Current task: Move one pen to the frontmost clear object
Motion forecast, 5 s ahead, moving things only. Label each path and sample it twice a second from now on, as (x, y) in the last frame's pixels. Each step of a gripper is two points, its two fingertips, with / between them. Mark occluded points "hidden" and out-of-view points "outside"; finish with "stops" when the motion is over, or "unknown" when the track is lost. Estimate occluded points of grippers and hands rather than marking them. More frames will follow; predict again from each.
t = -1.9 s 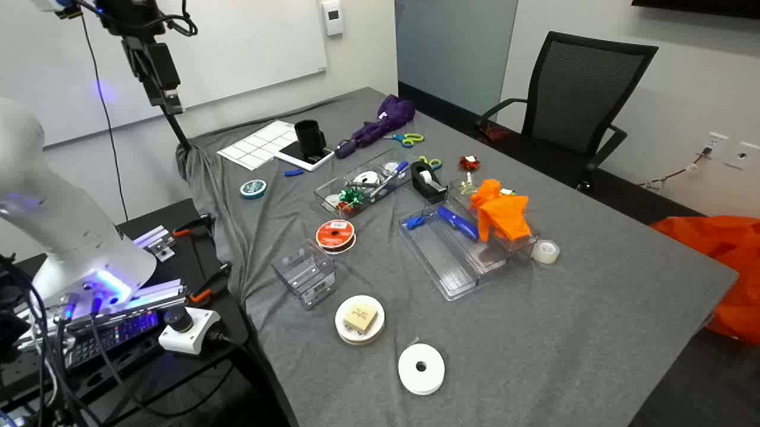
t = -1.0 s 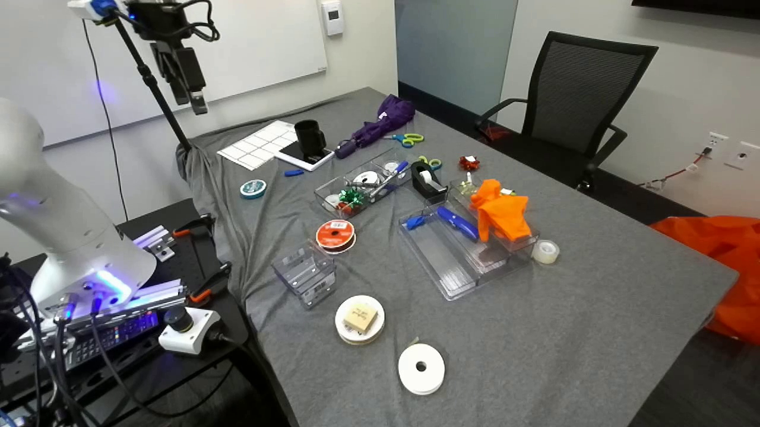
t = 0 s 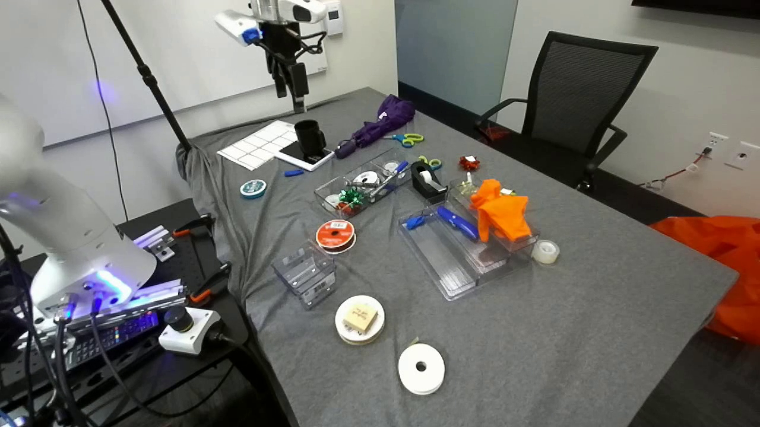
gripper: (301, 111)/(285, 97) (339, 105)/(323, 90) (342, 105)/(326, 91) (349, 123)/(336, 107) (362, 151)/(352, 138) (366, 169)/(357, 157) (368, 177)/(358, 166) (368, 185)/(357, 175) (365, 190)/(354, 180) (362, 191)/(354, 184) (359, 189)/(356, 187)

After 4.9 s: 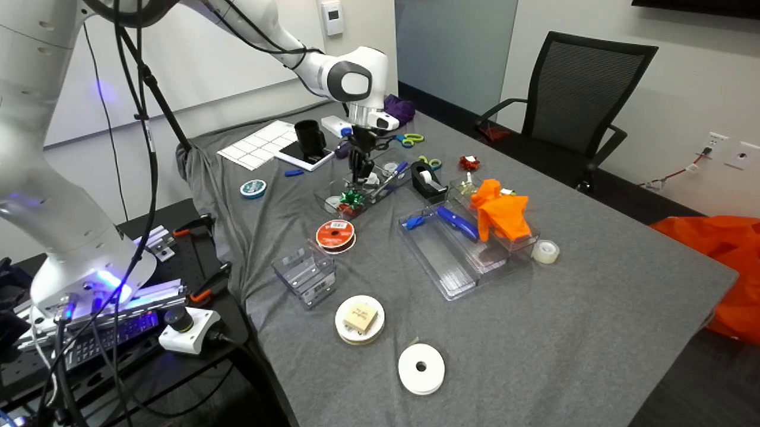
pen with blue cap: (370, 185) (367, 176) (361, 170) (347, 182) (341, 188) (335, 195) (315, 208) (298, 209) (282, 202) (271, 206) (258, 221)
gripper: (359, 190)/(356, 187) (357, 185)/(355, 183) (350, 172)/(348, 170) (336, 182)/(333, 180) (324, 194)/(322, 192) (324, 195)/(322, 192) (308, 206)/(306, 204) (283, 215)/(281, 212) (268, 205)/(267, 202) (251, 208)/(250, 204) (238, 226)/(237, 221)

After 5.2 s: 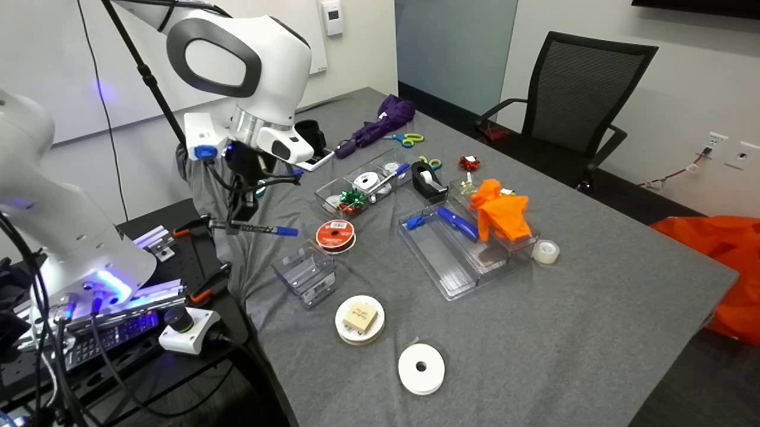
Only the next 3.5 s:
pen with blue cap: (253, 228) (251, 239) (251, 242) (249, 239) (254, 237) (268, 241) (283, 249) (292, 259)
gripper: (234, 233)/(233, 228) (232, 244)/(231, 239) (234, 246)/(232, 241) (230, 243)/(229, 238) (233, 241)/(232, 236) (245, 239)/(245, 234) (262, 246)/(263, 241) (276, 258)/(277, 252)

